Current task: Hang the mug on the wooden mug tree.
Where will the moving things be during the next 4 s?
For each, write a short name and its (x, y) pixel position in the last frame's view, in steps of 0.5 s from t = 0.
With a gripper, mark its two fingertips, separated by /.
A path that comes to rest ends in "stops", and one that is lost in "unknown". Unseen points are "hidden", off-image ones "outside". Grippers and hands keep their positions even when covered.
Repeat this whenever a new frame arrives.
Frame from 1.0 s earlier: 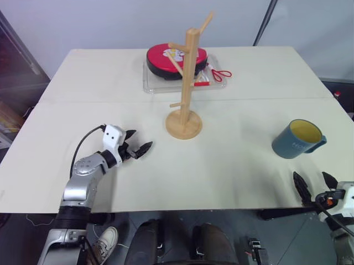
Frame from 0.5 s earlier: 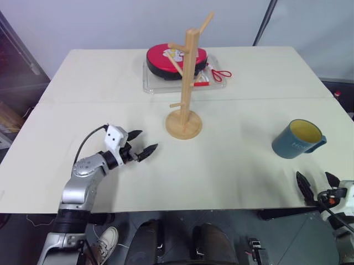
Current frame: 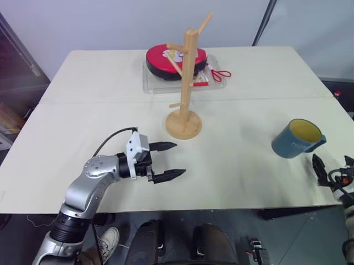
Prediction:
blue mug with yellow interior: (298, 139) (297, 138) (293, 136) (280, 136) (241, 126) (206, 109) (198, 107) (191, 106) (189, 105)
left gripper: (178, 145)/(186, 170) (178, 141)/(187, 166) (176, 139)/(186, 164) (172, 135)/(182, 160) (159, 125)/(172, 147) (147, 111)/(162, 131) (143, 107)/(159, 127) (140, 103)/(156, 123) (138, 102)/(155, 121)
right gripper: (314, 153)/(345, 156) (307, 148)/(336, 148) (302, 144)/(322, 143) (290, 139)/(296, 136) (255, 118)/(258, 115) (220, 94)/(223, 88) (210, 93)/(216, 82) (199, 92)/(209, 75) (196, 89)/(207, 72)

